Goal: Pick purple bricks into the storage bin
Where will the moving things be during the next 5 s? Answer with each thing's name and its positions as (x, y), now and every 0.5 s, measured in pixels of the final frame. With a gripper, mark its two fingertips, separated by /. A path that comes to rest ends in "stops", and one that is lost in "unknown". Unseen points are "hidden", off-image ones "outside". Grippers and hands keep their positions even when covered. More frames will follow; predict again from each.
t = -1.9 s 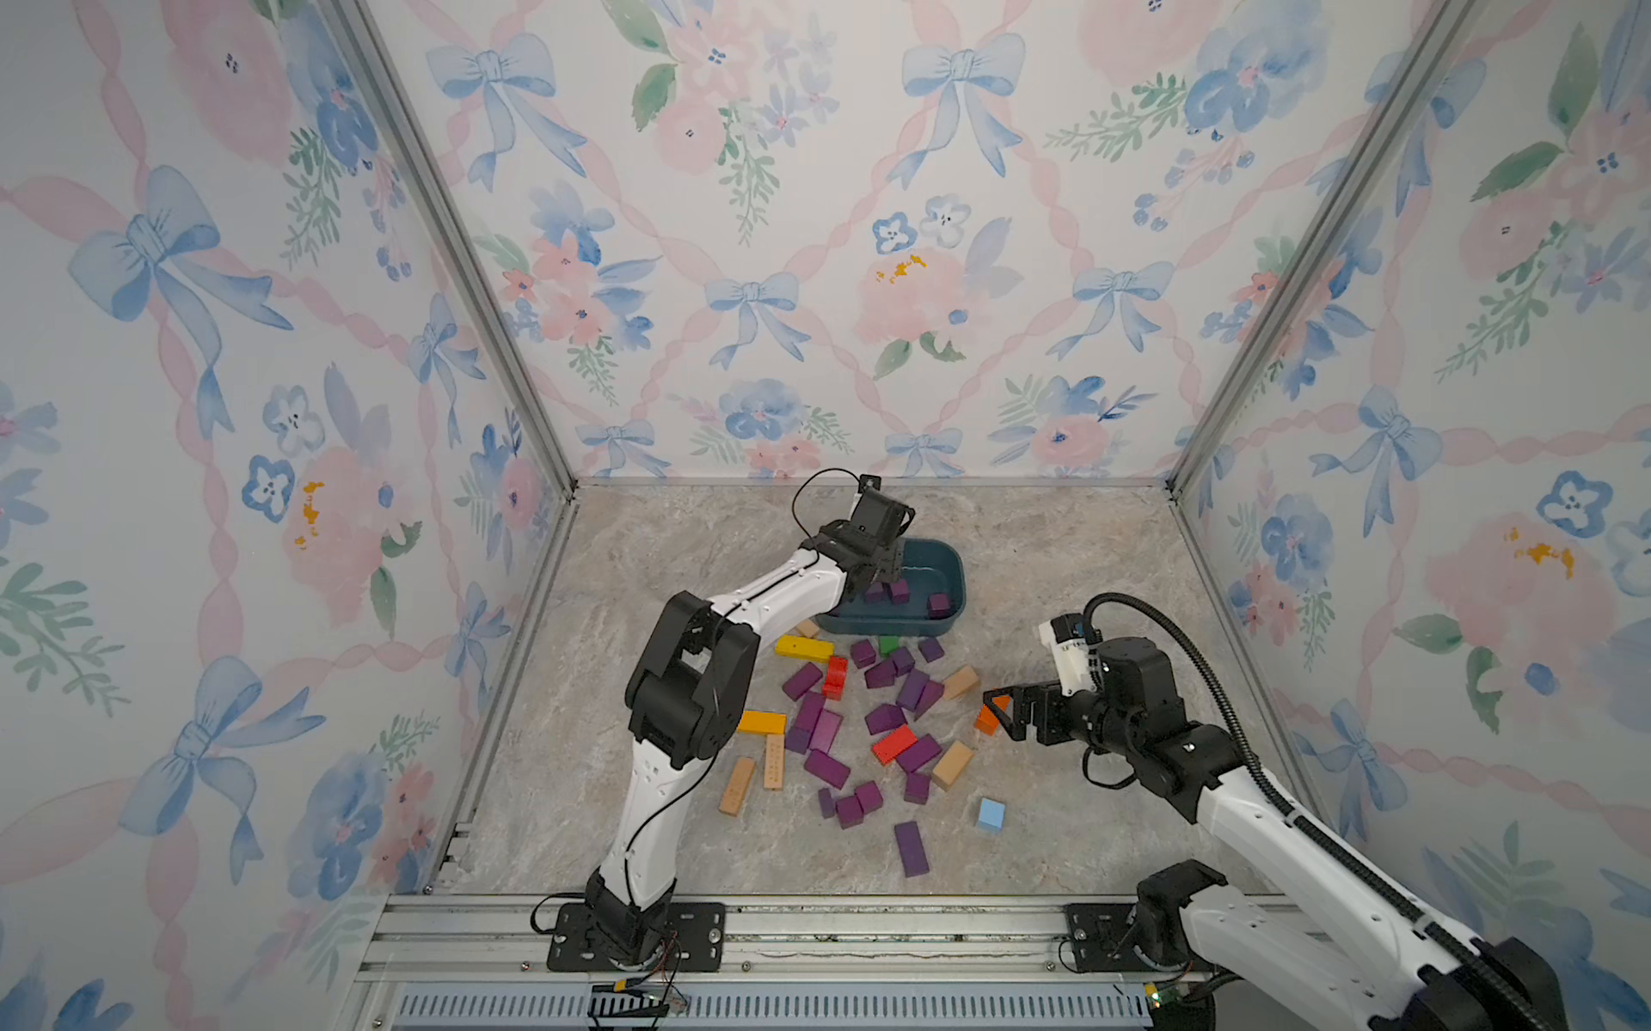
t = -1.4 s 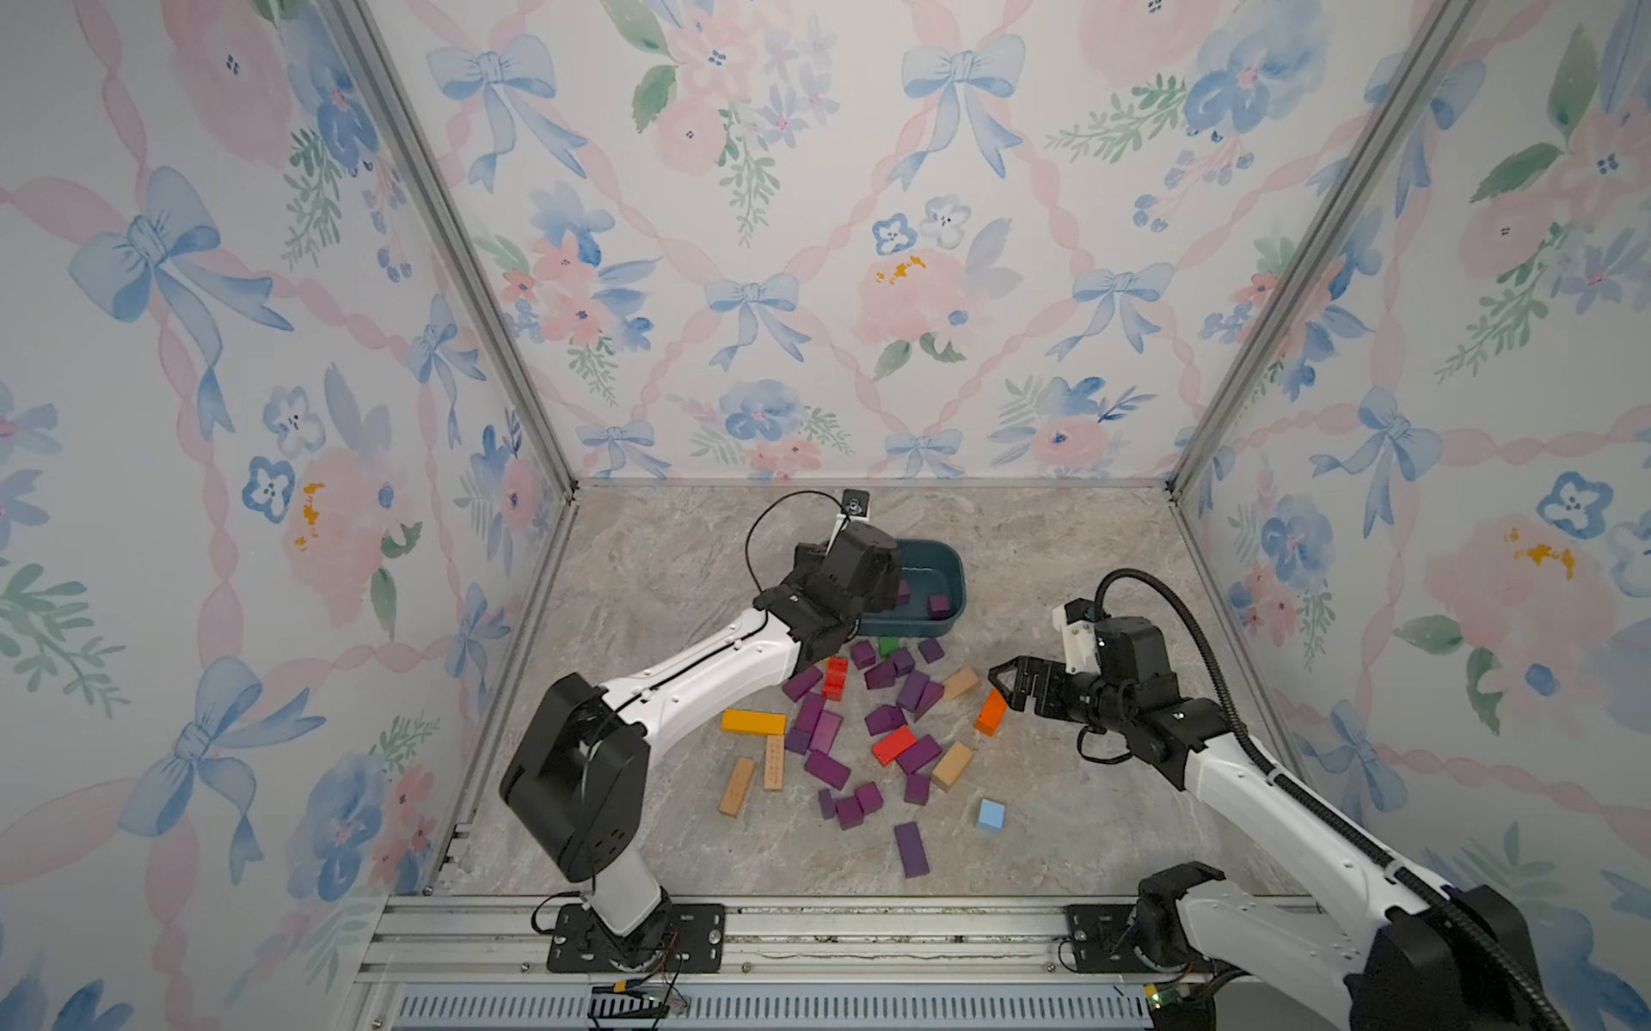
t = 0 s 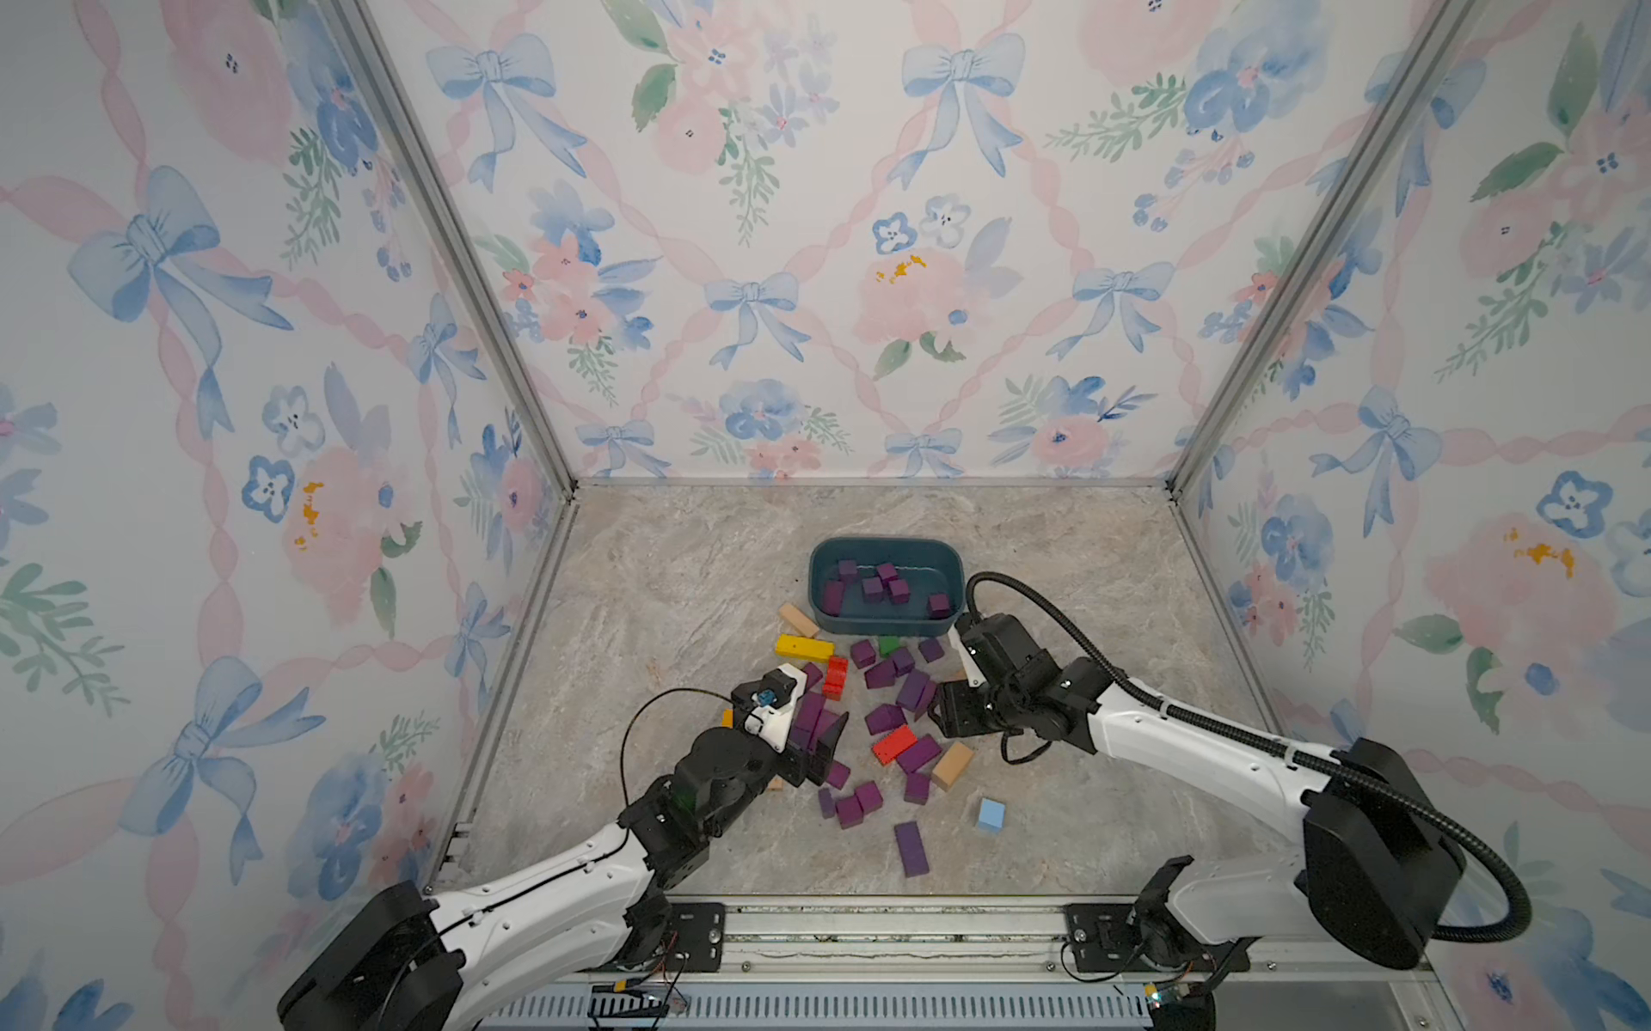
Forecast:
purple rectangular brick: (911, 848) (911, 848) (911, 848) (911, 848) (911, 848) (904, 837) (902, 748) (905, 611) (915, 599) stops
robot's left gripper: (788, 678)/(846, 716) (780, 679)/(839, 718) (765, 678)/(827, 714) (752, 673)/(816, 706) (752, 674)/(816, 706) (754, 676)/(818, 709) (752, 676)/(816, 708) (748, 682)/(812, 711) (745, 685)/(810, 711) (749, 672)/(814, 691) (764, 678)/(828, 689)
robot's right gripper: (930, 712)/(968, 706) (910, 768)/(946, 750) (906, 841)/(944, 821) (904, 854)/(935, 837) (898, 856)/(925, 842) (896, 850)/(914, 841) (895, 777)/(913, 771) (890, 611)/(907, 610) (902, 580)/(940, 581) (931, 597)/(982, 590) (975, 634)/(1033, 629)

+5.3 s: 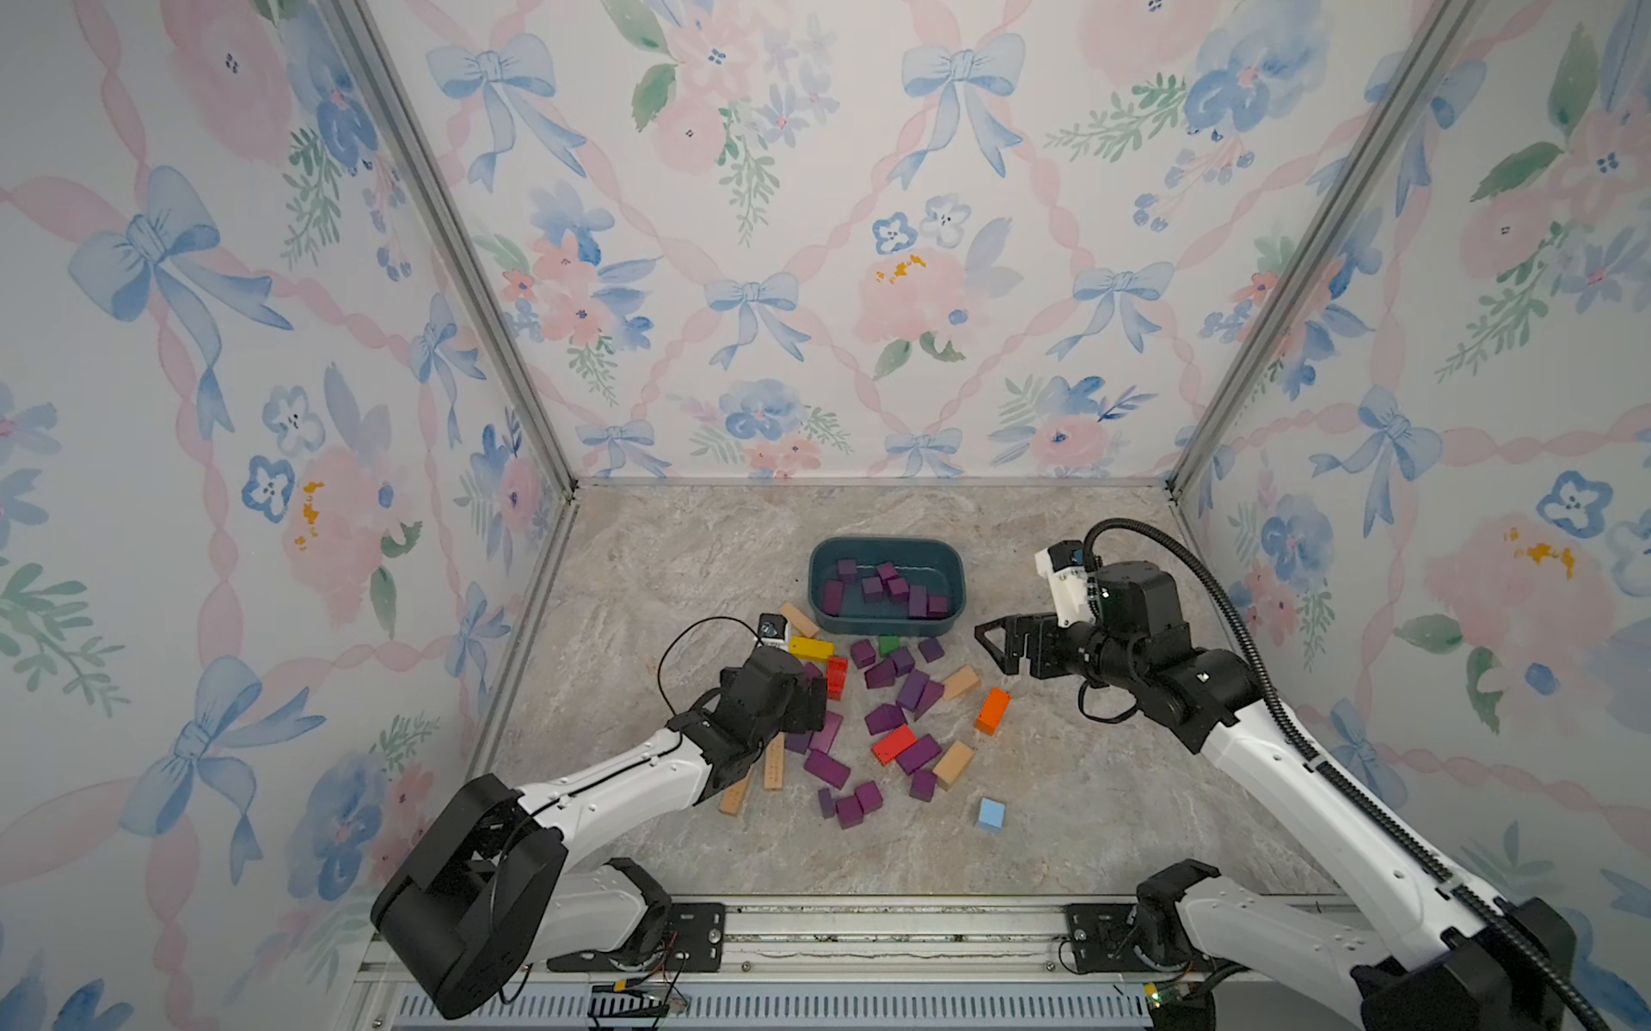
purple rectangular brick: (802, 680) hidden hidden hidden hidden hidden hidden hidden hidden hidden (849, 601)
robot's left gripper: (757, 676)/(820, 684) (760, 674)/(813, 680) (771, 687)/(807, 693) (784, 677)/(814, 683) (793, 674)/(813, 679) (797, 663)/(815, 667) (815, 612)/(833, 616) (836, 584)/(853, 588) (837, 574)/(874, 584) (820, 554)/(866, 564) (795, 583)/(846, 595)
robot's right gripper: (979, 631)/(1034, 625) (962, 632)/(1012, 625) (959, 648)/(1007, 642) (960, 653)/(1009, 647) (960, 653)/(1008, 648) (960, 653)/(1008, 648) (961, 656)/(1010, 651) (965, 656)/(1014, 650) (972, 657)/(1021, 653) (975, 664)/(1026, 663) (952, 677)/(1006, 672)

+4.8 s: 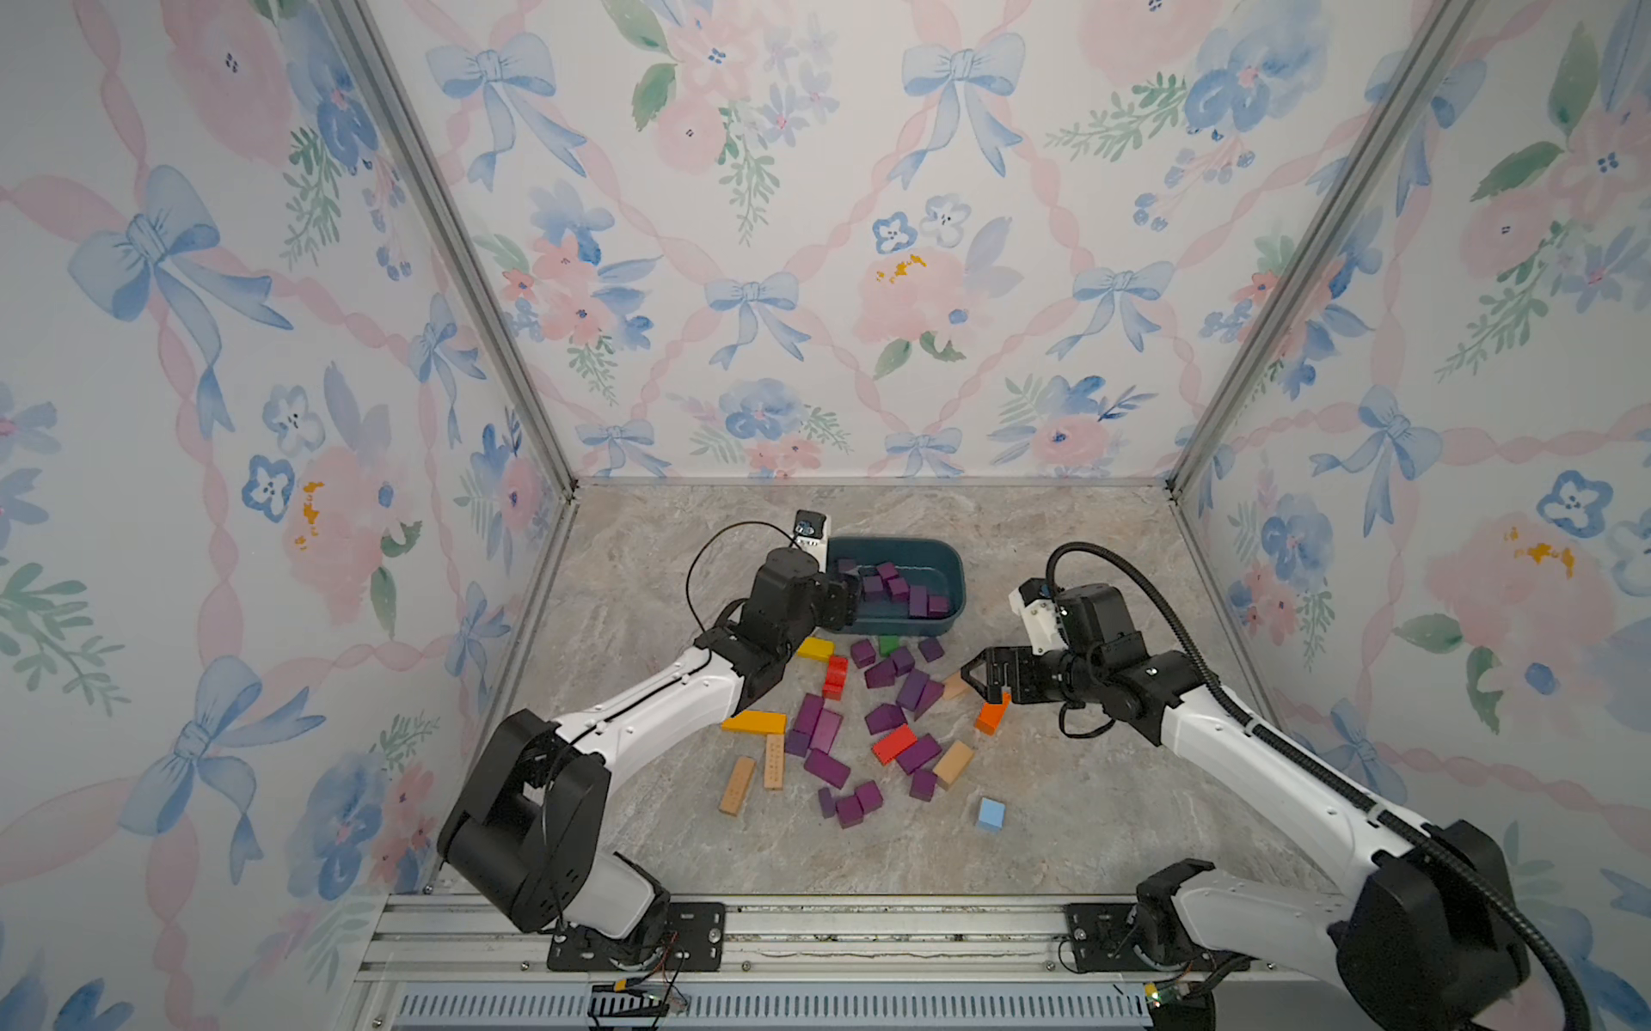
slim purple brick: (929, 696) (929, 696) (929, 696) (929, 696) (929, 696) (929, 696) (929, 696) (933, 700) (934, 656) (934, 600) (898, 593)
robot's left gripper: (806, 563)/(857, 573) (782, 617)/(837, 636) (794, 650)/(849, 686) (793, 649)/(849, 686) (791, 648)/(848, 685) (787, 648)/(845, 683) (778, 646)/(838, 679) stops
robot's right gripper: (963, 674)/(1016, 671) (934, 670)/(976, 664) (921, 683)/(952, 675) (918, 700)/(950, 691) (920, 695)/(946, 689) (922, 689)/(943, 685) (920, 689)/(942, 683) (926, 692)/(939, 688) (925, 674)/(939, 671) (929, 560)/(942, 559) (921, 547)/(953, 550)

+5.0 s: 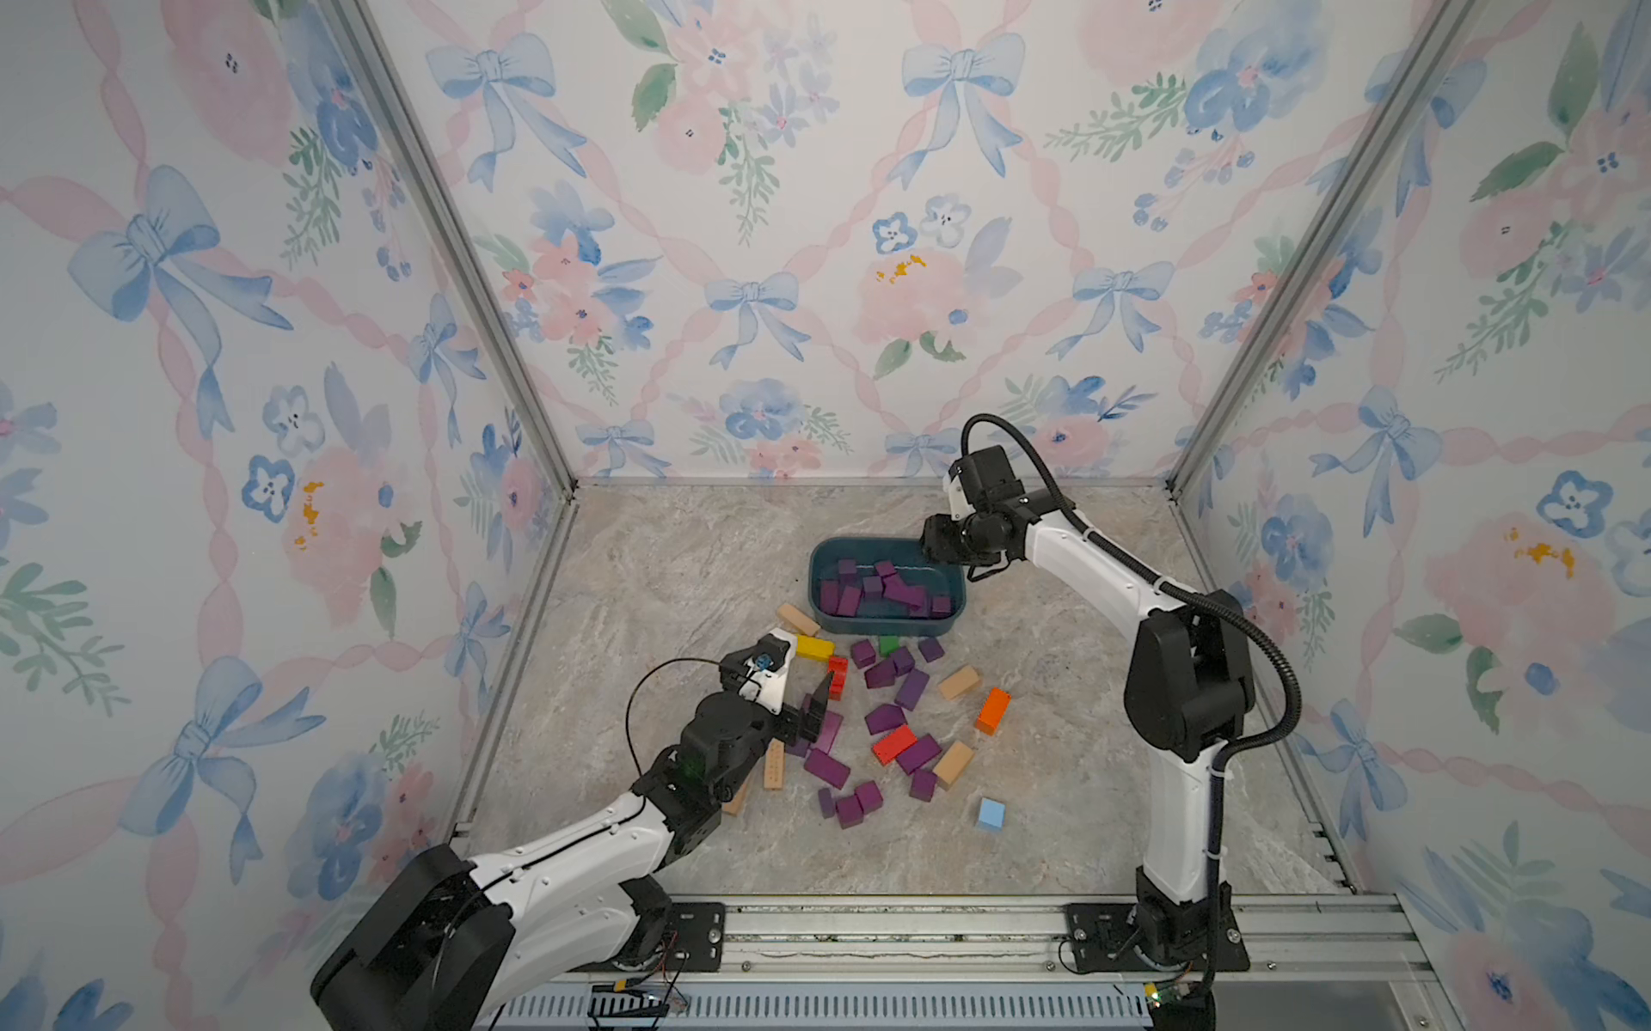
robot's left gripper: (769, 645)/(831, 675) (771, 648)/(833, 675) (806, 652)/(865, 675) (811, 670)/(867, 690) (814, 689)/(852, 701) (820, 706)/(851, 716) (826, 713)/(854, 723) (830, 720)/(853, 729) (833, 718)/(851, 725) (866, 635)/(884, 642) (910, 577)/(927, 584)
robot's right gripper: (921, 547)/(953, 550) (951, 568)/(991, 569) (976, 643)/(1025, 641) (967, 657)/(1023, 652) (964, 656)/(1018, 650) (958, 658)/(1011, 652) (959, 658)/(1012, 651) (960, 658)/(1013, 652) (961, 657)/(1015, 651) (973, 653)/(1027, 649) (987, 656)/(1042, 655)

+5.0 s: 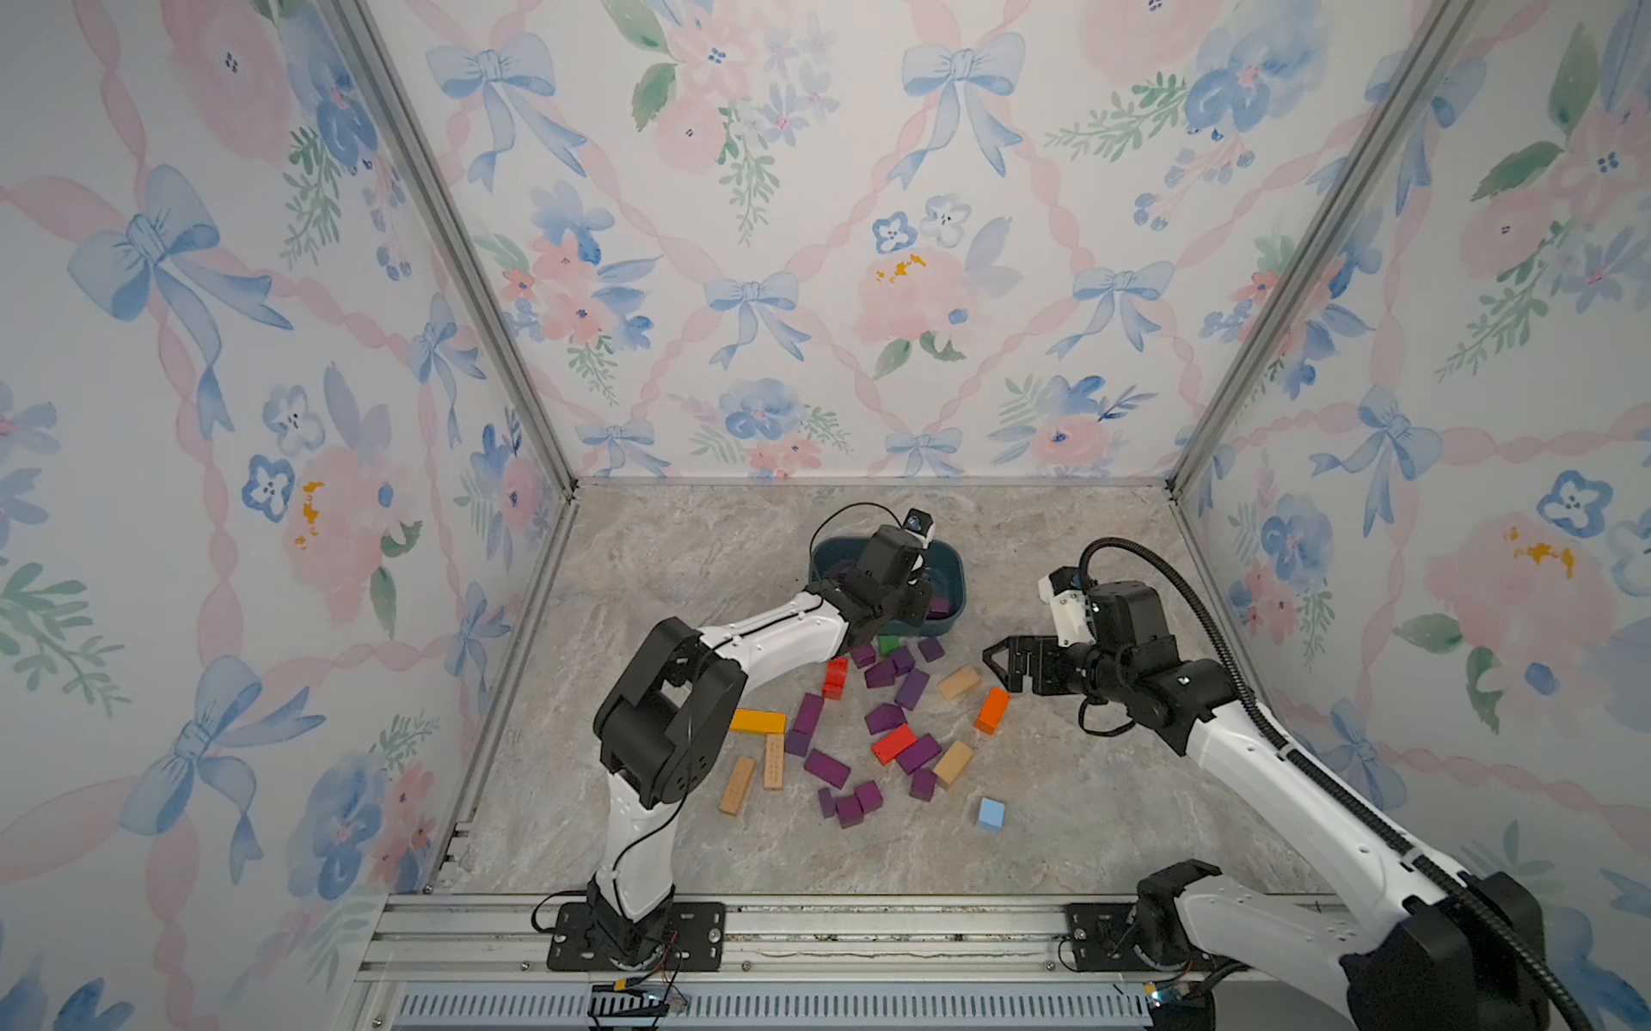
robot's left gripper: (910, 577)/(927, 584) (904, 556)/(953, 576) (871, 551)/(930, 573) (810, 608)/(873, 632) (764, 671)/(827, 701) (754, 674)/(817, 701) stops
robot's right gripper: (987, 656)/(1042, 655) (991, 663)/(1045, 665) (990, 668)/(1043, 671) (952, 687)/(1006, 684) (909, 672)/(966, 666) (904, 677)/(944, 672) (899, 690)/(939, 687) (897, 692)/(933, 690) (902, 690)/(929, 688) stops

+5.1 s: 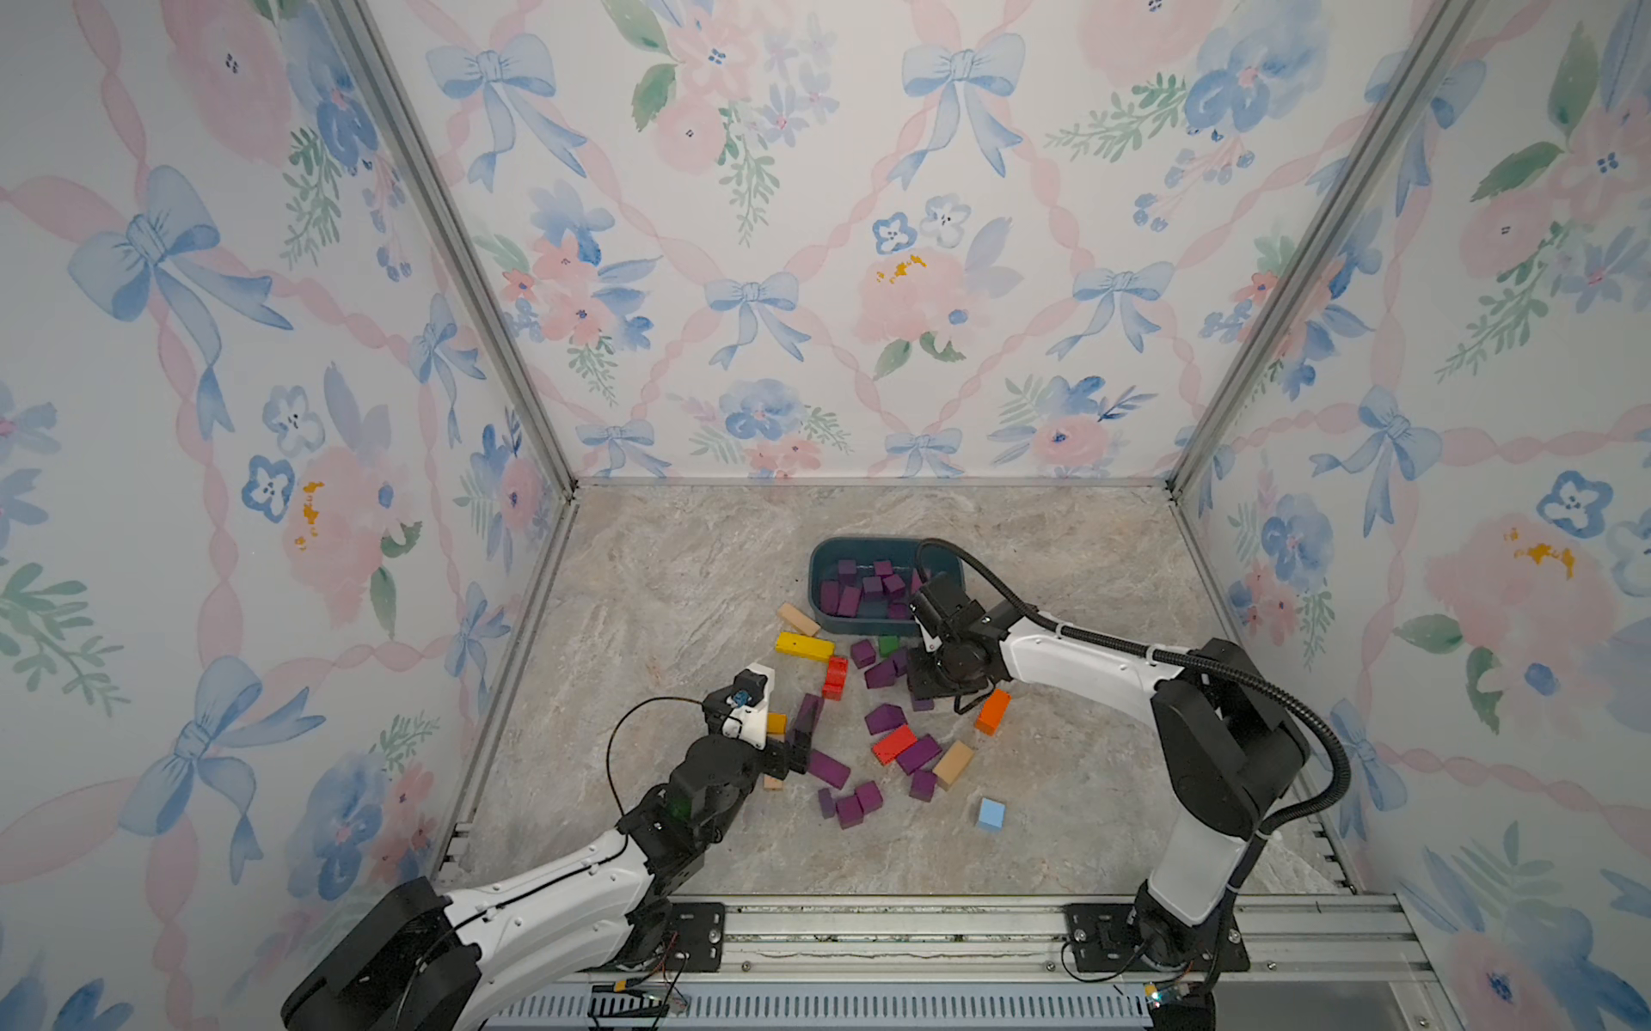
purple rectangular brick: (918, 691) (918, 691) (918, 685) (917, 653) (925, 605) stops
robot's left gripper: (752, 680)/(816, 704) (752, 680)/(816, 704) (752, 680)/(816, 704) (752, 680)/(816, 704) (755, 681)/(818, 706) (756, 680)/(819, 705) (775, 668)/(837, 692) (786, 700)/(831, 715) (801, 698)/(830, 708) (808, 696)/(825, 701) (821, 674)/(838, 681)
robot's right gripper: (909, 686)/(937, 682) (910, 693)/(935, 689) (913, 690)/(928, 687) (914, 659)/(930, 656) (908, 582)/(923, 582) (920, 569)/(953, 573) (944, 594)/(991, 592) (960, 650)/(1012, 638) (984, 669)/(1038, 659) (998, 669)/(1056, 663) (1006, 669)/(1065, 668)

